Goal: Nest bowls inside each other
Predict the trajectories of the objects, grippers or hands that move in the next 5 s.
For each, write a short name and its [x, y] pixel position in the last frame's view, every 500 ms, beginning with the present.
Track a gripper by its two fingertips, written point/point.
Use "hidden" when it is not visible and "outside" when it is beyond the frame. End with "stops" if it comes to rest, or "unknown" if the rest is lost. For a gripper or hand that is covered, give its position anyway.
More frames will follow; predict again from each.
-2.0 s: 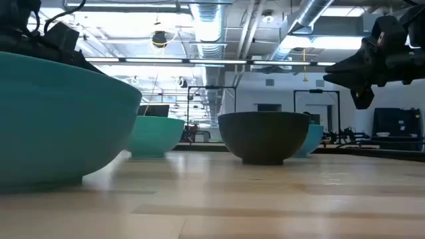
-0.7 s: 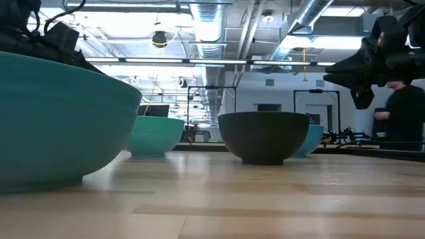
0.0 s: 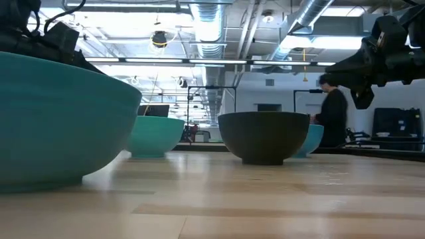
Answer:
robot's left gripper: [109, 80]/[109, 79] [112, 67]/[112, 67] [111, 74]/[111, 73] [114, 65]/[114, 64] [115, 54]/[115, 54] [115, 54]/[115, 53] [122, 37]/[122, 37] [130, 103]/[130, 103] [130, 100]/[127, 98] [143, 71]/[137, 68] [133, 108]/[126, 105]
robot's right gripper: [325, 70]/[324, 77] [325, 70]/[324, 77] [325, 70]/[324, 77] [325, 70]/[324, 77] [325, 69]/[323, 77] [328, 32]/[326, 41] [322, 57]/[327, 63] [315, 70]/[324, 75] [312, 66]/[328, 75] [308, 64]/[325, 73] [306, 65]/[324, 75]

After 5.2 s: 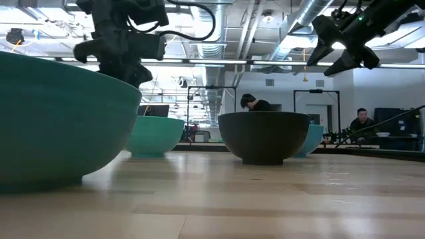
dark gray bowl: [264, 137] [264, 137] [264, 137] [264, 137] [264, 137] [264, 137] [260, 137] [250, 138] [253, 137] stops
mint green bowl: [151, 136] [153, 136] [155, 135] [190, 114] [224, 93] [254, 80] [257, 100] [250, 120] [253, 122] stops
robot's left gripper: [136, 113]/[131, 112] [139, 133]/[133, 132] [149, 134]/[148, 134] [182, 75]/[182, 75] [233, 73]/[233, 73] [258, 67]/[258, 67] [268, 89]/[268, 89] [255, 118]/[255, 118] [272, 93]/[275, 91] [252, 90]/[255, 88] [248, 56]/[248, 54]
robot's right gripper: [306, 65]/[323, 75] [307, 66]/[324, 76] [306, 67]/[323, 77] [321, 94]/[340, 97] [330, 94]/[350, 95] [341, 85]/[362, 87] [340, 86]/[360, 89] [338, 85]/[358, 89] [338, 85]/[358, 89] [338, 85]/[358, 88] [326, 98]/[344, 101]

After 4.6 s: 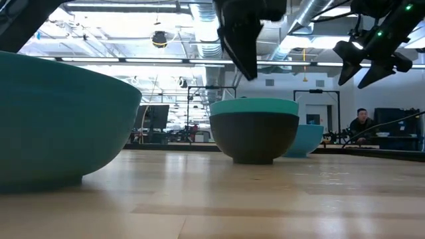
light blue bowl: [297, 140] [297, 140] [297, 140] [297, 140] [297, 140] [295, 140] [294, 140] [293, 139] [287, 123] [271, 95] [253, 74]
robot's left gripper: [253, 80]/[255, 78] [245, 55]/[245, 54] [228, 62]/[228, 62] [225, 65]/[225, 65] [226, 66]/[225, 66] [225, 67]/[225, 66] [225, 67]/[224, 67] [218, 76]/[218, 76] [194, 69]/[194, 69] [162, 76]/[162, 75] [149, 73]/[148, 73]
robot's right gripper: [338, 85]/[357, 89] [327, 108]/[344, 108] [303, 110]/[321, 112] [304, 125]/[319, 125] [308, 130]/[315, 130] [304, 129]/[310, 130] [303, 137]/[314, 137] [308, 136]/[308, 136] [298, 114]/[299, 114] [283, 83]/[284, 84] [274, 72]/[275, 73]

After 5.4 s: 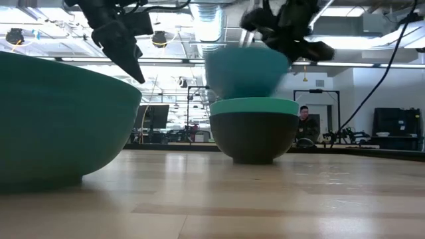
dark gray bowl: [254, 137] [254, 137] [254, 137] [254, 137] [254, 137] [254, 137] [254, 137] [248, 136] [246, 136] [248, 136] [250, 136]
mint green bowl: [254, 123] [254, 123] [254, 123] [254, 123] [254, 123] [254, 123] [254, 123] [248, 122] [246, 122] [248, 123] [250, 123]
light blue bowl: [246, 76] [249, 83] [250, 90] [258, 103] [255, 101] [251, 95] [251, 97] [247, 109] [246, 113] [248, 113] [250, 113]
robot's left gripper: [145, 82]/[144, 82] [143, 79]/[143, 79] [144, 78]/[143, 78] [144, 78]/[144, 77] [144, 78]/[144, 77] [142, 82]/[142, 81] [133, 100]/[132, 100] [135, 98]/[135, 98] [135, 98]/[135, 98] [144, 82]/[144, 80] [103, 65]/[101, 62]
robot's right gripper: [276, 82]/[277, 82] [272, 83]/[274, 84] [281, 88]/[283, 89] [274, 86]/[288, 90] [278, 88]/[284, 89] [280, 89]/[282, 90] [282, 96]/[284, 96] [271, 96]/[277, 98] [272, 98]/[278, 99] [257, 60]/[271, 65] [269, 60]/[285, 61]

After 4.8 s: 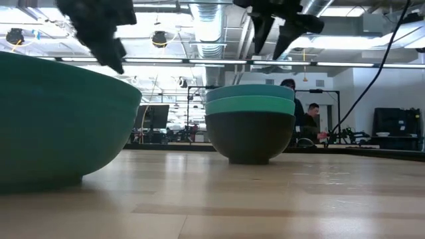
dark teal bowl: [41, 119] [41, 119] [41, 119] [41, 118] [41, 118] [39, 117] [53, 48] [150, 21] [208, 33] [230, 45] [246, 55]
robot's left gripper: [124, 72]/[123, 70] [81, 52]/[79, 47] [52, 96]/[45, 81] [57, 109]/[50, 100] [69, 113]/[63, 106] [58, 124]/[53, 119] [87, 89]/[87, 89] [161, 52]/[161, 52] [203, 54]/[203, 54] [226, 71]/[226, 71] [245, 69]/[245, 69]
robot's right gripper: [257, 56]/[275, 61] [271, 56]/[285, 55] [271, 53]/[285, 53] [271, 54]/[285, 54] [271, 54]/[285, 54] [280, 58]/[295, 56] [291, 60]/[305, 57] [333, 88]/[351, 86] [332, 108]/[352, 109] [345, 111]/[367, 112] [341, 110]/[362, 111]

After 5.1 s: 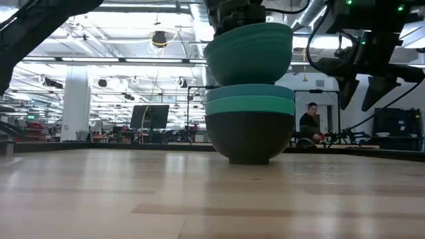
dark gray bowl: [250, 136] [242, 136] [235, 135] [243, 135] [238, 135] [234, 135] stops
mint green bowl: [250, 123] [242, 122] [235, 121] [243, 121] [238, 120] [234, 121] stops
light blue bowl: [250, 113] [242, 111] [235, 107] [243, 107] [238, 105] [234, 107] stops
dark teal bowl: [249, 56] [242, 79] [235, 94] [244, 90] [238, 97] [234, 101] stops
robot's left gripper: [247, 70]/[247, 70] [244, 86]/[244, 86] [246, 94]/[246, 94] [240, 94]/[240, 94] [235, 104]/[235, 103] [222, 100]/[223, 94] [248, 35]/[249, 31] [238, 38]/[239, 35] [242, 37]/[242, 34] [243, 35]/[244, 31] [244, 31]/[245, 27]
robot's right gripper: [341, 110]/[362, 111] [342, 110]/[363, 112] [342, 110]/[363, 112] [342, 110]/[363, 112] [343, 110]/[363, 112] [342, 111]/[363, 112] [354, 99]/[370, 100] outside outside outside outside

